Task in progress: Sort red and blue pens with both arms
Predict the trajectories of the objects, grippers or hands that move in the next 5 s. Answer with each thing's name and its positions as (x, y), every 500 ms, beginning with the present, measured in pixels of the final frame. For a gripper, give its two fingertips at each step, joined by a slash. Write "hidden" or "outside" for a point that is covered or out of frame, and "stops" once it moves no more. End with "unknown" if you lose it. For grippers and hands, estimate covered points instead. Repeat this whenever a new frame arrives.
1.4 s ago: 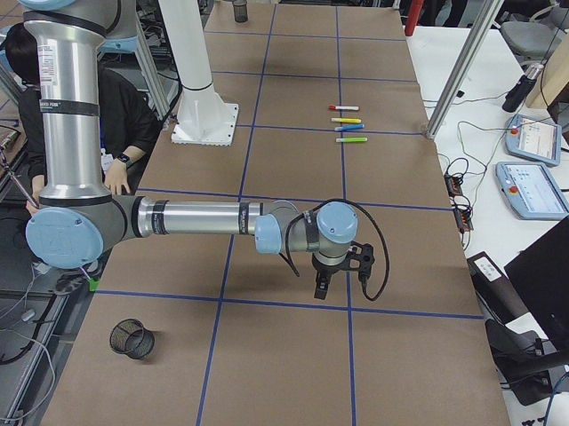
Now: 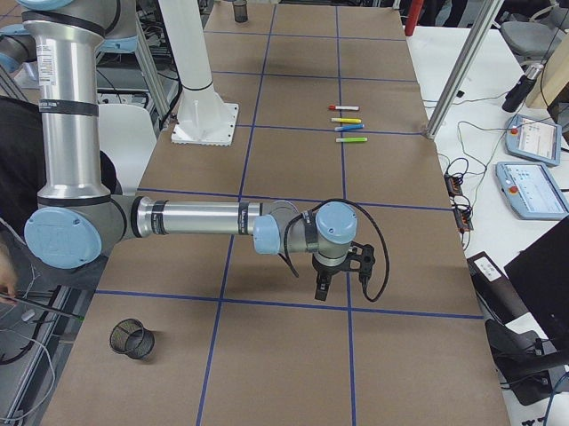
robot's left gripper: outside outside outside outside/(340, 3) (352, 24)/(345, 32) (356, 54)/(350, 63) (354, 77)/(352, 86) (341, 94)/(340, 105) (339, 101)/(338, 111) (337, 104)/(337, 112) (336, 106)/(336, 113)
robot's right gripper: (326, 264)/(321, 293) (327, 263)/(321, 293) (329, 260)/(325, 290) (346, 236)/(347, 265) (355, 217)/(358, 243) (352, 200)/(357, 224) (354, 178)/(357, 201) (354, 167)/(357, 188) (356, 162)/(359, 182) stops

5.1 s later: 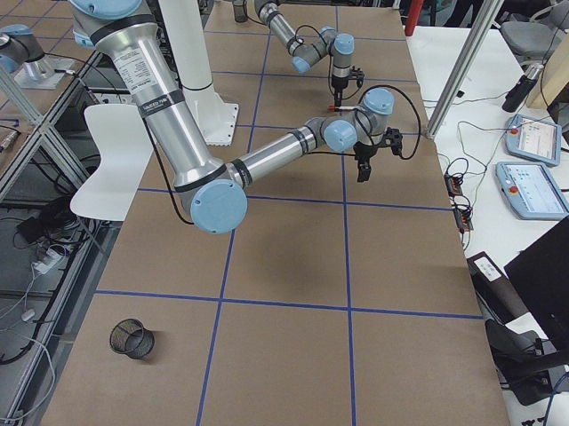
white pen with red cap: (343, 107) (349, 100) (355, 93) (363, 80) (370, 69) (370, 65) (371, 62) stops
robot's left gripper: (336, 107)/(336, 113) (335, 109)/(335, 111) (345, 96)/(345, 98) (356, 80)/(356, 81) (360, 69)/(361, 71) (361, 64)/(361, 66) stops
robot's right gripper: (357, 161)/(360, 181) (358, 160)/(361, 180) (358, 149)/(361, 169) (351, 125)/(354, 143) (350, 113)/(354, 128) (344, 114)/(349, 127) (340, 120)/(344, 131) (338, 124)/(342, 133) (337, 128)/(338, 132) stops

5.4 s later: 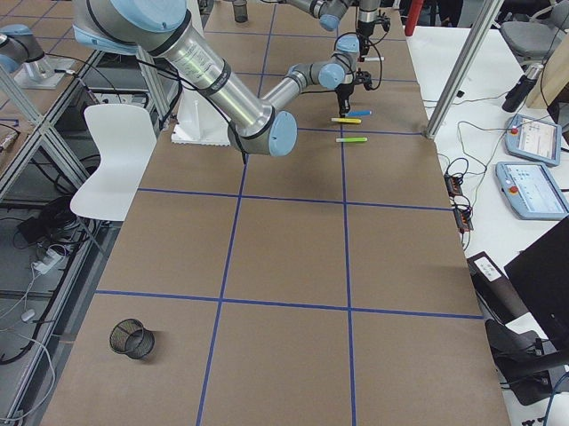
blue pen: (357, 114) (366, 142) (365, 190) (359, 249) (335, 286) (292, 301) (273, 302) (257, 301) (244, 300) stops
white pen with red cap: (370, 59) (368, 36) hidden hidden hidden hidden hidden hidden hidden hidden hidden
robot's left gripper: (360, 61)/(360, 63) (357, 41)/(358, 43) (359, 13)/(358, 15) outside outside outside outside outside outside outside outside
robot's right gripper: (342, 116)/(343, 119) (347, 140)/(348, 143) (364, 189)/(367, 191) (358, 249)/(361, 252) (307, 292)/(308, 298) (269, 283)/(266, 288) (246, 270)/(242, 275) (231, 274)/(227, 279) stops

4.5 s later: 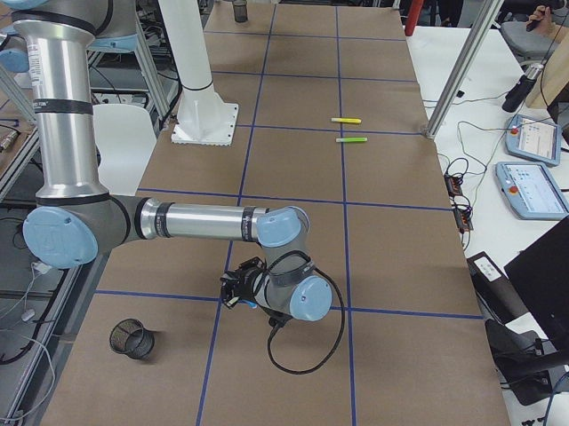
blue pen: (245, 301) (245, 301) (245, 300) (244, 300) hidden hidden hidden hidden (110, 304) hidden hidden
robot's right gripper: (228, 275)/(224, 280) (228, 274)/(224, 280) (228, 274)/(224, 280) (226, 275)/(222, 280) (209, 282)/(204, 287) (174, 290)/(169, 294) (129, 297)/(124, 302) (108, 294)/(102, 299) (103, 297)/(97, 301) (103, 305)/(97, 310) (103, 315)/(97, 320)

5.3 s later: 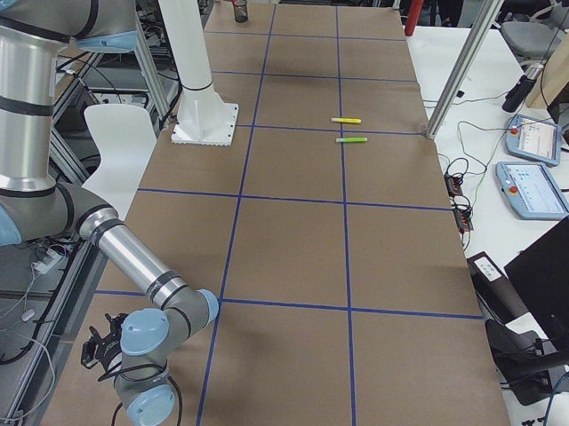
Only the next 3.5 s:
robot's left gripper: outside outside outside outside outside/(336, 6) (331, 1)/(331, 9) outside/(328, 0) outside
robot's right gripper: (108, 316)/(95, 327) (163, 337)/(137, 371) (252, 347)/(242, 387) (322, 300)/(320, 334) (356, 259)/(356, 290) (344, 267)/(343, 298) (332, 271)/(328, 301) (331, 269)/(326, 300)

